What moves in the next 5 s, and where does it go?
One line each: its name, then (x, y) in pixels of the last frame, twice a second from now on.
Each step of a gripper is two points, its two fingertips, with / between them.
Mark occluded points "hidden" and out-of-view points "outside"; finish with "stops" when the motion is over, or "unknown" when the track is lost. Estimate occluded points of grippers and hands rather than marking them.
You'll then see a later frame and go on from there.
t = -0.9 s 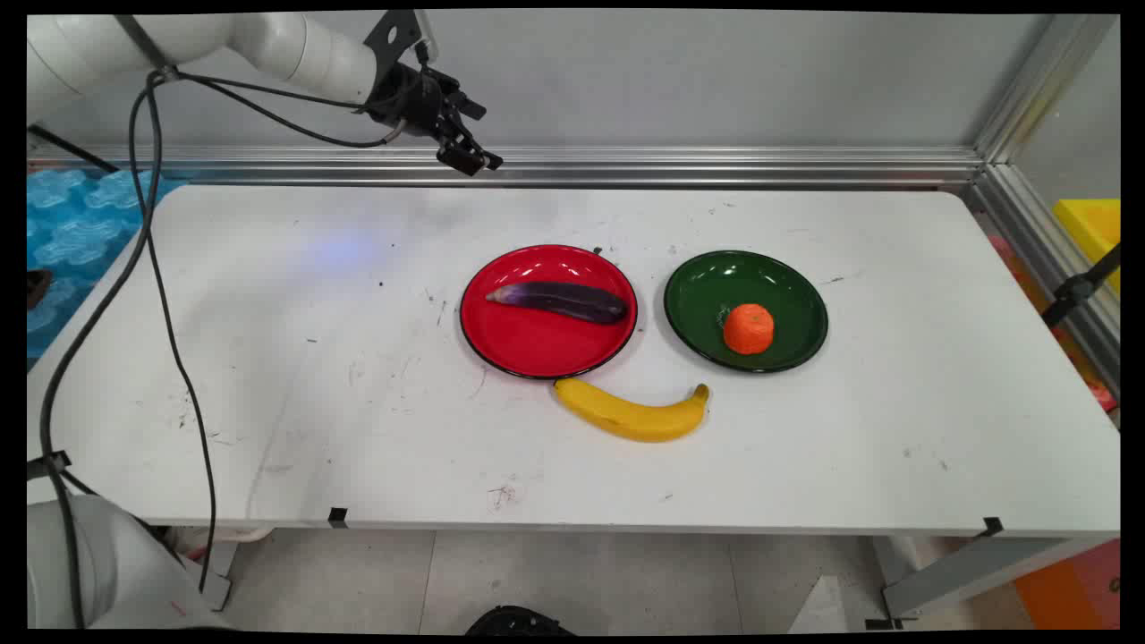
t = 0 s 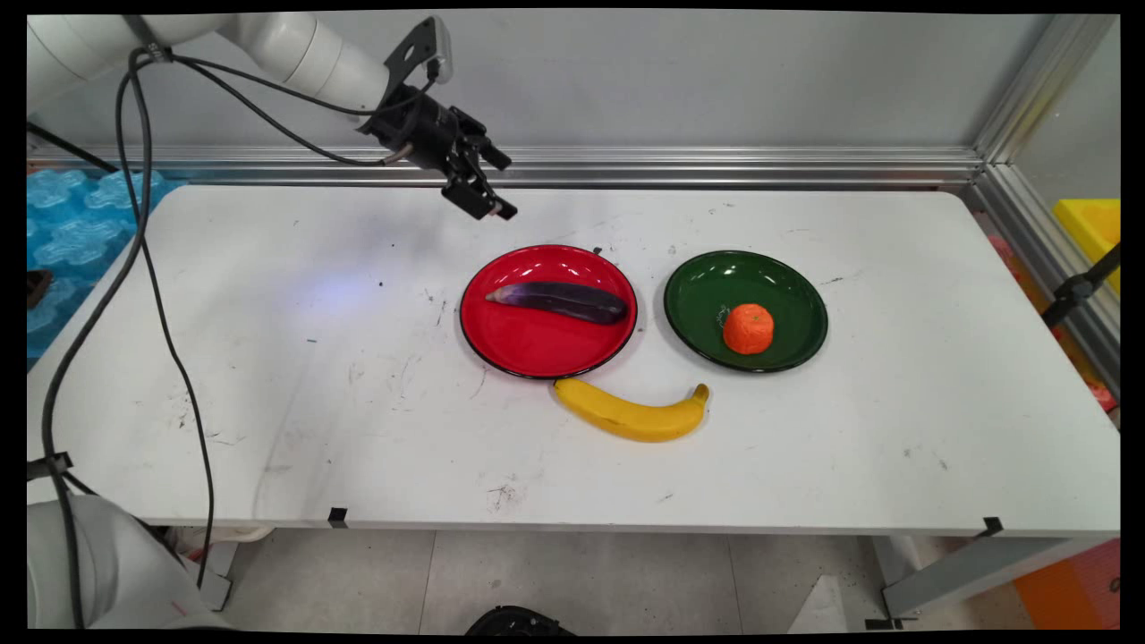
purple eggplant: (560, 301) (560, 301) (560, 301) (560, 301) (560, 301) (560, 301) (561, 299) (563, 276) (592, 243) (669, 227) (714, 236)
black robot gripper: (512, 213)/(508, 163) (513, 241)/(517, 191) (515, 267)/(526, 216) (524, 290)/(548, 240) (535, 304)/(562, 254) (545, 312)/(570, 267) (552, 308)/(567, 277) (556, 283)/(565, 258) (585, 252)/(592, 225) (664, 237)/(669, 210) (708, 247)/(715, 221)

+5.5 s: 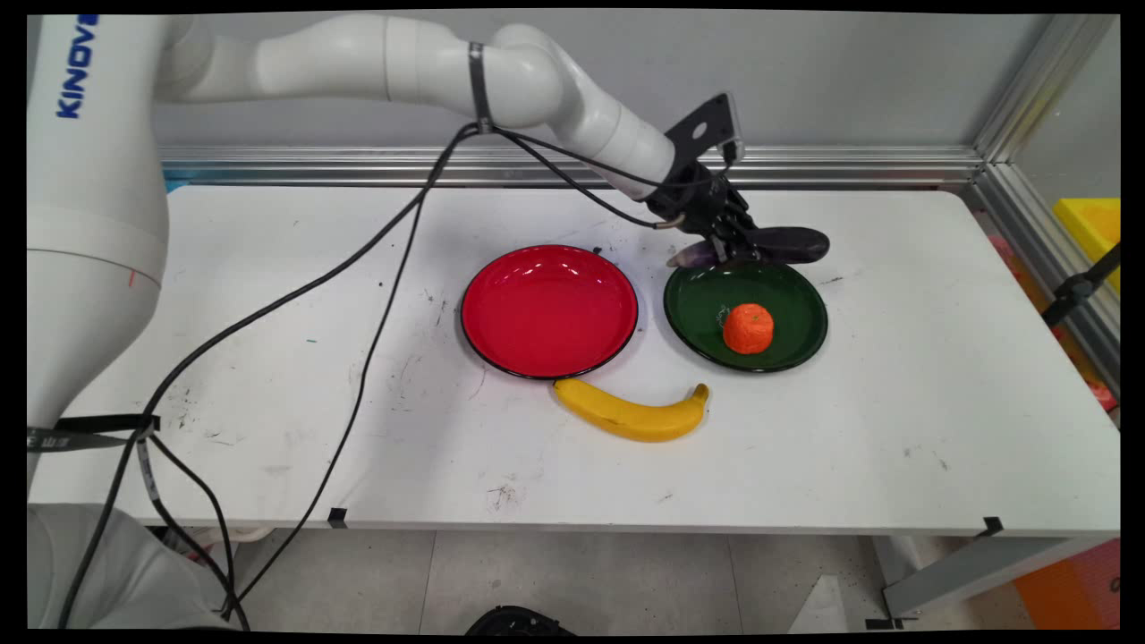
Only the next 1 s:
purple eggplant: (753, 247) (756, 267) (753, 283)
black robot gripper: (748, 258)/(755, 233) (750, 278)/(759, 253) (749, 298)/(763, 264)

